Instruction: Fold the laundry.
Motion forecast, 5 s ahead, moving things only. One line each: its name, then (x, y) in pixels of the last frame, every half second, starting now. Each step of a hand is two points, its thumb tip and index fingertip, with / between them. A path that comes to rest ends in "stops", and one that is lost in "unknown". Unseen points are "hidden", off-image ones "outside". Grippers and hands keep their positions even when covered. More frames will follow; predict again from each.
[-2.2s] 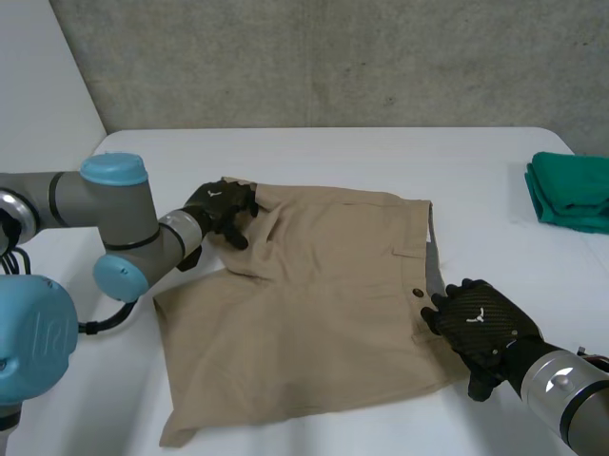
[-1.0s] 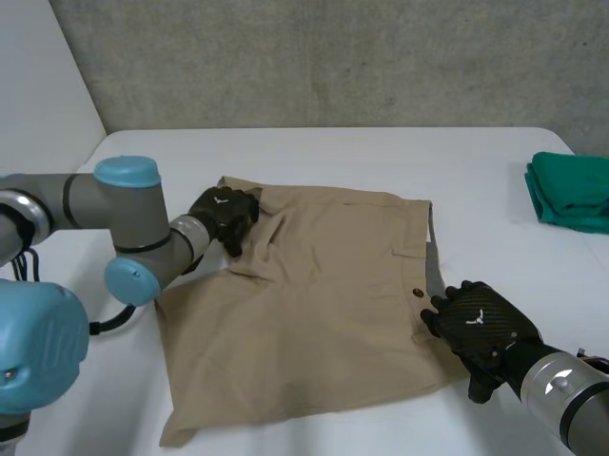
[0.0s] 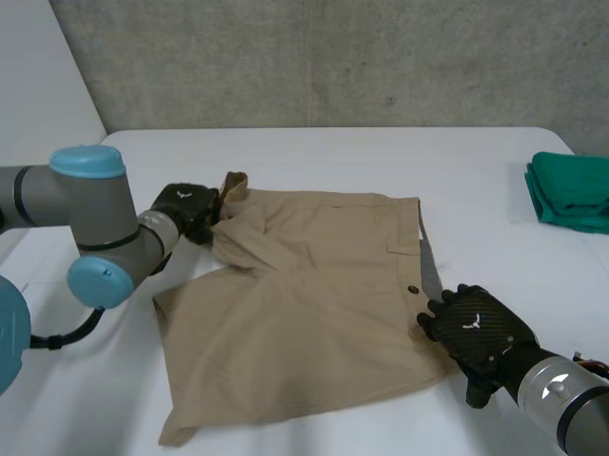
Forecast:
khaki shorts: (295, 307) (293, 308) (291, 307) (291, 307) (289, 306) (288, 305) (289, 305) (289, 305) (290, 305) (294, 299) (300, 288)
left black-gloved robot hand: (207, 239)/(215, 220) (195, 262)/(203, 235) (167, 263)/(175, 242) (187, 238)/(194, 199) (174, 257)/(180, 231) (157, 275)/(164, 244) (160, 351)/(177, 293) (185, 450)/(211, 379) (189, 444)/(210, 385) (202, 404)/(218, 364) (220, 327)/(236, 288)
right black-gloved robot hand: (475, 404)/(421, 318) (475, 407)/(420, 321) (474, 404)/(420, 318) (475, 404)/(421, 318) (476, 404)/(421, 318) (471, 396)/(414, 310) (460, 382)/(403, 310) (456, 380)/(407, 325) (456, 376)/(414, 323) (456, 353)/(418, 305) (451, 303)/(420, 251)

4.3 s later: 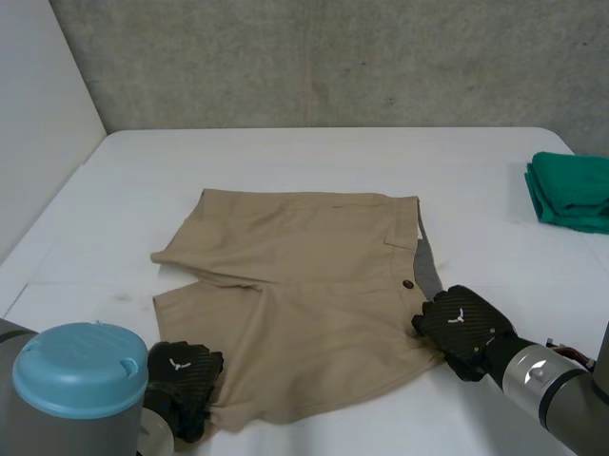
khaki shorts: (291, 304) (298, 292) (304, 281) (310, 269) (310, 269) (311, 269) (312, 269) (312, 269) (373, 278) (358, 284) (325, 289)
left black-gloved robot hand: (195, 435)/(211, 394) (213, 358)/(229, 318) (231, 281)/(246, 242) (249, 204)/(264, 166) (227, 231)/(234, 157) (214, 276)/(220, 186) (210, 282)/(217, 193) (207, 282)/(213, 193) (206, 282)/(212, 192) (229, 257)/(237, 164) (258, 226)/(269, 129)
right black-gloved robot hand: (459, 372)/(417, 327) (453, 323)/(419, 273) (448, 274)/(421, 219) (442, 224)/(423, 165) (451, 277)/(431, 209) (509, 301)/(491, 263) (510, 294)/(494, 267) (444, 316)/(426, 276) (542, 297)/(523, 273) (489, 278)/(464, 230) (399, 258)/(367, 176)

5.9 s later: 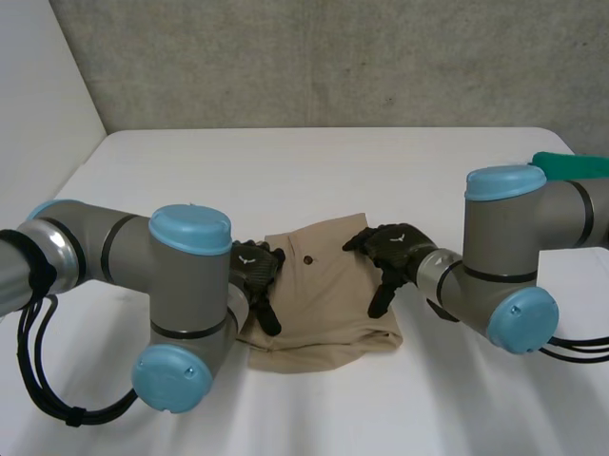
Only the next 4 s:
khaki shorts: (310, 296) (310, 296) (310, 296) (308, 284) (388, 244) (515, 137) (567, 107) (574, 150) (579, 176)
left black-gloved robot hand: (275, 332)/(282, 253) (270, 240)/(302, 146) (274, 226)/(310, 124) (275, 235)/(311, 134) (274, 239)/(309, 138) (271, 239)/(305, 139) (270, 242)/(303, 144) (271, 248)/(303, 151) (271, 252)/(303, 156)
right black-gloved robot hand: (374, 314)/(344, 248) (401, 276)/(368, 189) (350, 370)/(307, 284) (349, 326)/(317, 270) (428, 265)/(405, 225) (554, 148)/(542, 111) outside outside outside

